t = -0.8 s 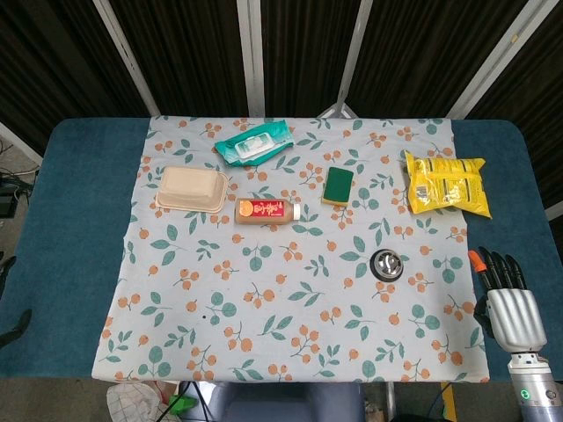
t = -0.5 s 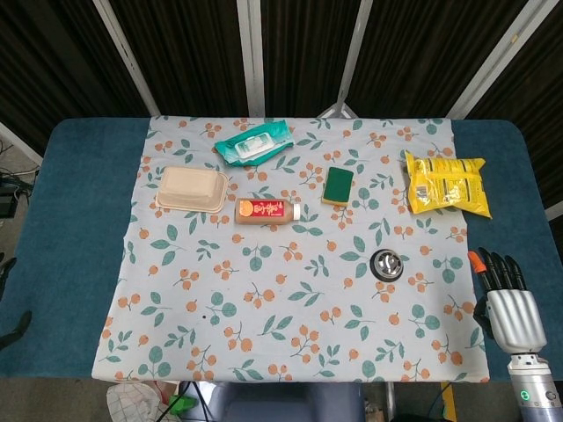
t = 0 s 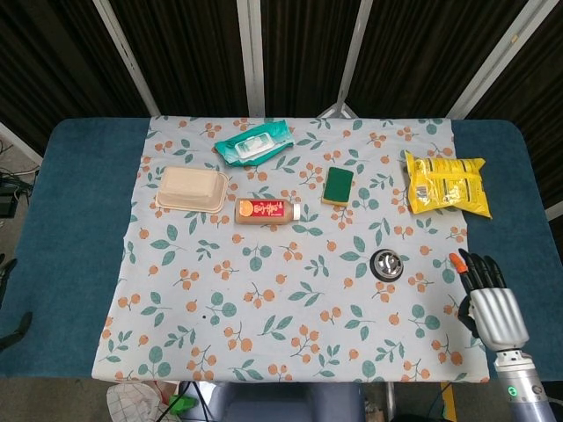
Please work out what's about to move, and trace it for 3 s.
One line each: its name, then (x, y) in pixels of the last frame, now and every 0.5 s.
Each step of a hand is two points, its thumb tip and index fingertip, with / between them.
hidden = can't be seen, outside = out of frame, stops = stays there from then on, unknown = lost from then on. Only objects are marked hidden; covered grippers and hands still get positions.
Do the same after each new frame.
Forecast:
left hand: (29, 314)/(16, 260) (28, 313)/(14, 260) (20, 309)/(4, 256) (22, 309)/(7, 256) stops
right hand: (468, 298)/(452, 255) (406, 274)/(388, 237) (369, 266)/(351, 234) (368, 266)/(350, 235) (378, 270)/(361, 238) (432, 287)/(417, 247) (475, 301)/(463, 254)

